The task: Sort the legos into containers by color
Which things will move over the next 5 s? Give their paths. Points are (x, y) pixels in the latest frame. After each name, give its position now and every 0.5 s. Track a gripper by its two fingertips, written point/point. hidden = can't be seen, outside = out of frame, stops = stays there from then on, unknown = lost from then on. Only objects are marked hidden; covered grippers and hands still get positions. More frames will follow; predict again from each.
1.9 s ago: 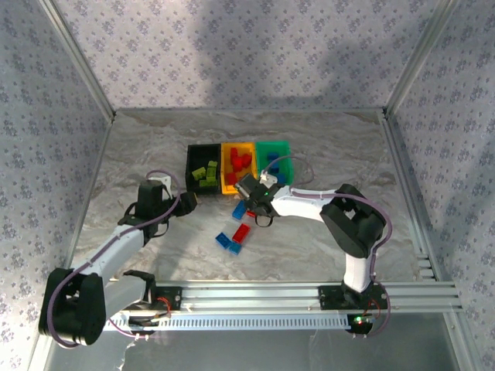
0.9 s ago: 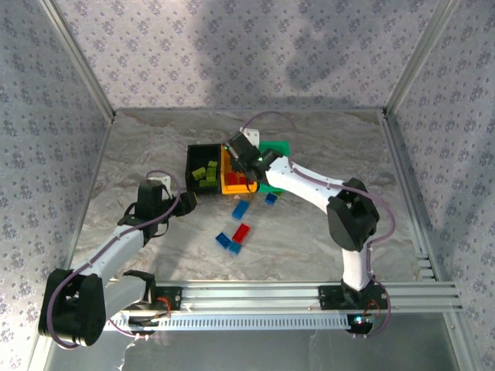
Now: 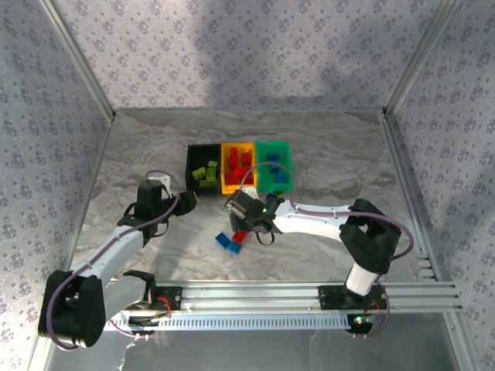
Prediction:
red lego brick: (241, 233) (241, 234) (240, 233) (239, 232) (238, 230) (234, 184) (232, 164) stops
small blue lego brick: (271, 199) (271, 199) (271, 199) (271, 199) (271, 199) (271, 199) (271, 199) (270, 198) (270, 198) (268, 201) (265, 207)
robot's right gripper: (237, 221)/(254, 218) (237, 229)/(254, 228) (232, 230)/(250, 230) (232, 227)/(241, 226) (232, 223)/(240, 221) (238, 173)/(248, 172) (230, 158)/(246, 157) (247, 186)/(264, 184) (272, 197)/(288, 198) (267, 184)/(283, 185) (262, 186)/(278, 186)

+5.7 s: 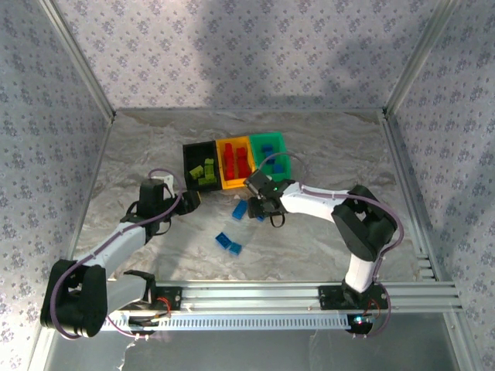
small blue lego brick: (261, 216) (261, 215) (279, 271) (280, 272) (280, 274) (280, 274) hidden hidden hidden hidden hidden
robot's left gripper: (183, 200)/(197, 196) (183, 200)/(198, 196) (183, 200)/(198, 196) (175, 202)/(189, 197) (174, 202)/(189, 196) (187, 201)/(201, 198) (192, 203)/(207, 201) stops
robot's right gripper: (254, 210)/(270, 208) (260, 205)/(275, 204) (263, 206)/(271, 205) (206, 170)/(214, 168) (197, 176)/(212, 171) (246, 223)/(263, 217) (265, 267)/(283, 261) (273, 275)/(289, 272) (274, 274)/(283, 272) (267, 252)/(276, 252) (268, 183)/(276, 184)

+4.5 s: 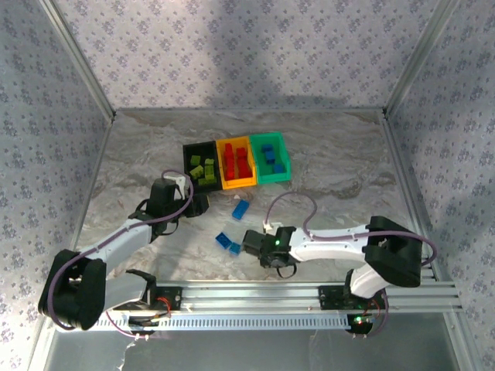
long blue lego brick: (241, 209) (241, 209) (241, 209) (241, 209) (241, 209) hidden hidden hidden hidden hidden (267, 166)
robot's left gripper: (192, 202)/(206, 200) (194, 201)/(208, 200) (213, 204)/(228, 206) (227, 207)/(242, 212) (228, 207)/(243, 214) (236, 209)/(247, 215) (239, 209)/(245, 213) (239, 210)/(245, 213) (238, 202)/(244, 205) (270, 150)/(278, 153) (255, 152)/(275, 160)
robot's right gripper: (268, 257)/(277, 257) (267, 191)/(275, 192) (259, 147)/(275, 148) (269, 180)/(285, 178) (275, 194)/(291, 189) (278, 190)/(295, 186) (278, 190)/(295, 186) (278, 191)/(295, 187) (281, 189)/(298, 186) (291, 186)/(308, 186) (283, 187)/(299, 185)

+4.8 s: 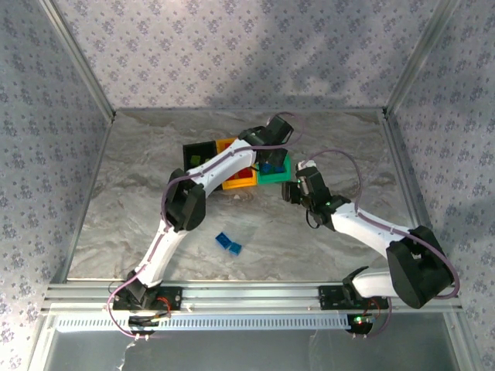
robot's left gripper: (259, 151)/(277, 158) (219, 170)/(241, 175) (188, 215)/(209, 214) (194, 224)/(214, 222) (207, 244)/(227, 241) (215, 242)/(236, 239) (215, 243)/(233, 239) (220, 239)/(228, 237) (227, 225)/(234, 224) (238, 197)/(245, 196) (255, 162)/(262, 162)
robot's right gripper: (287, 186)/(303, 185) (257, 210)/(271, 203) (230, 250)/(241, 237) (232, 254)/(237, 247) (260, 223)/(266, 218) (274, 215)/(281, 211) (273, 216)/(281, 212) (282, 195)/(290, 193) (264, 149)/(273, 148) (268, 158)/(284, 158) (294, 192)/(310, 192)

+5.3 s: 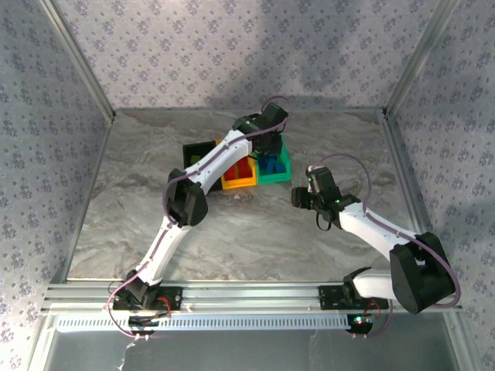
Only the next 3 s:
robot's left gripper: (266, 147)/(274, 148) (258, 153)/(272, 155) (221, 164)/(237, 165) (132, 191)/(159, 179) (124, 196)/(150, 187) (141, 181)/(167, 178) (143, 180)/(168, 178)
robot's right gripper: (296, 195)/(312, 195) (295, 192)/(311, 192) (303, 188)/(321, 189) (340, 171)/(369, 181) (347, 178)/(374, 186) (332, 175)/(359, 177) (330, 175)/(356, 176)

